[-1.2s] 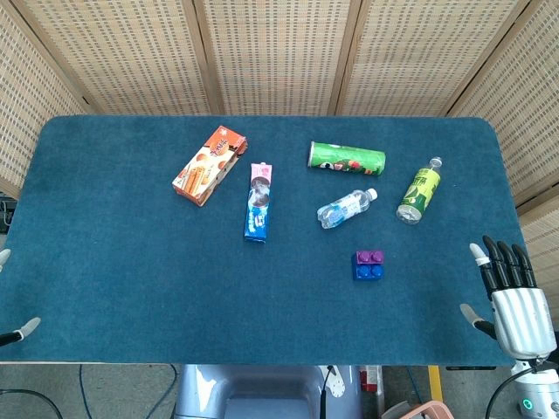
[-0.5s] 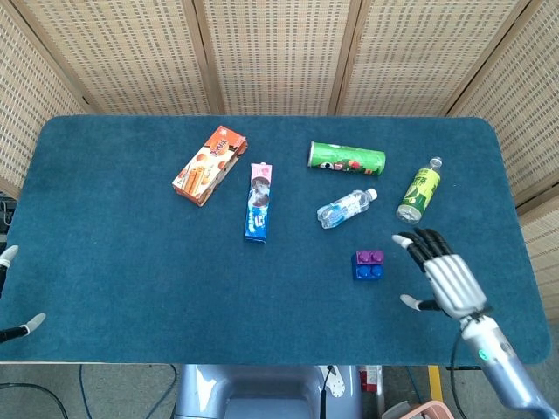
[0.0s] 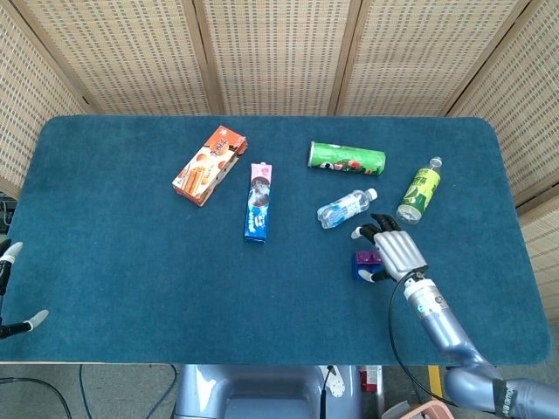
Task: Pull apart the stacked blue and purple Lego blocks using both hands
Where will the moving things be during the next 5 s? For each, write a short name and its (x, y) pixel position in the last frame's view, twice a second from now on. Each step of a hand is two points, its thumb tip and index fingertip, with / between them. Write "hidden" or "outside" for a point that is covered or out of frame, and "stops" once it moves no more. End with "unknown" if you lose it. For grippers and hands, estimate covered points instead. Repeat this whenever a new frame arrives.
blue Lego block: (367, 267) (367, 267) (367, 266) (363, 263) (334, 243) (293, 226) (252, 213) (242, 221) (239, 226) (232, 225) (173, 223)
purple Lego block: (369, 258) (369, 258) (370, 256) (367, 253) (342, 233) (304, 216) (265, 202) (256, 210) (252, 216) (258, 212) (291, 209)
left robot hand: (46, 312)/(21, 244) (47, 310)/(21, 243) (48, 310)/(23, 243) (49, 309)/(24, 242) (74, 294)/(56, 228) (132, 269)/(123, 203) (195, 243)/(195, 178) (220, 244)/(223, 188) (238, 246)/(238, 203) (233, 244)/(231, 207) (173, 241)/(173, 205)
right robot hand: (361, 272)/(354, 236) (366, 268)/(362, 238) (372, 265)/(368, 242) (371, 261)/(369, 244) (348, 241)/(347, 224) (310, 225)/(310, 208) (271, 213)/(273, 196) (261, 221)/(263, 203) (257, 227)/(258, 209) (264, 222)/(265, 205) (297, 219)/(297, 202)

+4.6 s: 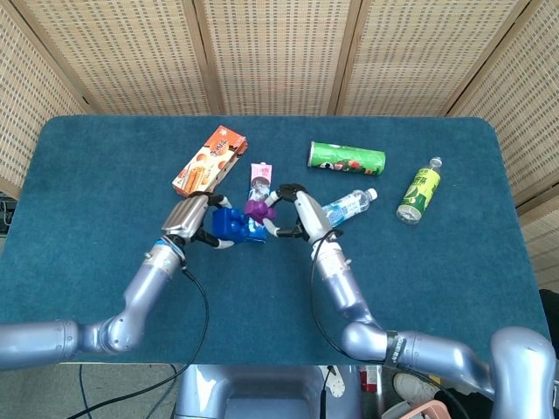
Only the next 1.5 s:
blue Lego block: (230, 224) (159, 223) (148, 236) (118, 238)
purple Lego block: (259, 210) (299, 209) (319, 254) (335, 285)
left robot hand: (231, 244)/(230, 207) (159, 241)/(159, 205) (136, 251)/(140, 196) (101, 250)/(86, 182)
right robot hand: (266, 221)/(267, 203) (305, 218)/(305, 202) (332, 253)/(321, 205) (377, 254)/(369, 192)

